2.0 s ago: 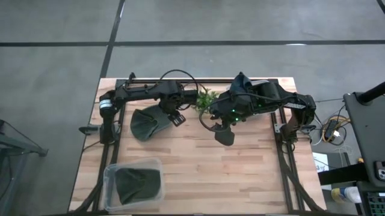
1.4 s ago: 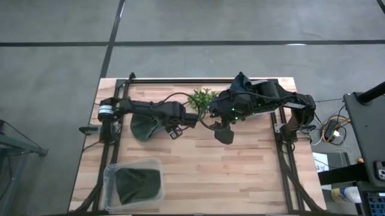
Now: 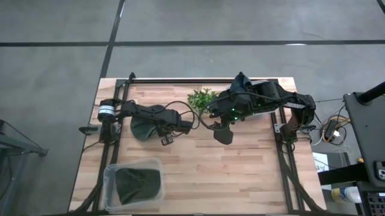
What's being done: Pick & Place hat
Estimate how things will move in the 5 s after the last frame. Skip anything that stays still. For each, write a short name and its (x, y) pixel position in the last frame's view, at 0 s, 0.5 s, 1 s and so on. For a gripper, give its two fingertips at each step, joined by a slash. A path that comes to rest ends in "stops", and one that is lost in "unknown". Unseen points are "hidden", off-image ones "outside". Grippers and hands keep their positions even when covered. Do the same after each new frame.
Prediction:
dark green cap: (150, 122) (152, 118) (158, 92) (172, 78) (177, 79) (180, 81) (179, 88) (173, 105) (172, 116) (172, 121) (169, 124)
robot's left gripper: (159, 126)/(160, 129) (159, 124)/(159, 124) (160, 103)/(160, 103) (165, 95)/(165, 95) (169, 94)/(169, 95) (171, 99)/(172, 100) (162, 88)/(164, 95) (154, 81)/(157, 91) (164, 92)/(166, 101) (164, 99)/(164, 100) (160, 106)/(160, 107)
robot's right gripper: (208, 128)/(210, 119) (207, 128)/(209, 118) (201, 115)/(205, 106) (196, 84)/(203, 80) (188, 76)/(195, 76) (189, 83)/(190, 82) (192, 82)/(192, 82) (188, 98)/(188, 98) (184, 108)/(184, 108) (182, 110)/(182, 110) (186, 113)/(188, 109)

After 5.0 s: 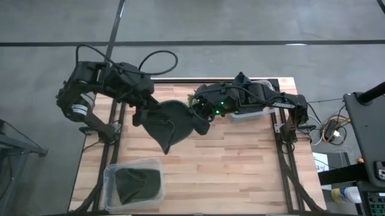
dark green cap: (169, 124) (152, 149) (143, 170) (133, 179) (132, 183) stops
robot's left gripper: (160, 106)/(160, 107) (151, 129)/(151, 129) (148, 148)/(148, 148) (138, 163)/(138, 163) (143, 162)/(143, 163) (142, 158)/(143, 163) (154, 126)/(155, 129) (147, 99)/(147, 99) (130, 96)/(130, 96) (133, 107)/(133, 107) (140, 110)/(140, 110)
robot's right gripper: (186, 113)/(188, 109) (198, 115)/(203, 104) (205, 116)/(209, 105) (206, 116)/(209, 105) (206, 116)/(208, 105) (205, 116)/(208, 105) (207, 112)/(207, 110) (188, 107)/(188, 107) (179, 115)/(179, 115) (203, 111)/(203, 111) (213, 113)/(213, 113)

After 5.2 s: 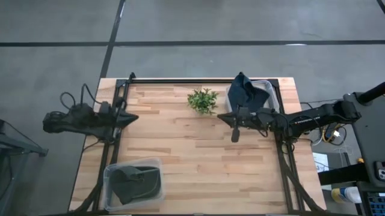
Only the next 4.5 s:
robot's left gripper: (143, 119)/(143, 119) (140, 122)/(140, 122) (143, 127)/(143, 127) (149, 132)/(149, 132) stops
robot's right gripper: (216, 114)/(216, 114) (229, 117)/(229, 117) (239, 116)/(239, 116) (239, 119)/(239, 119) stops

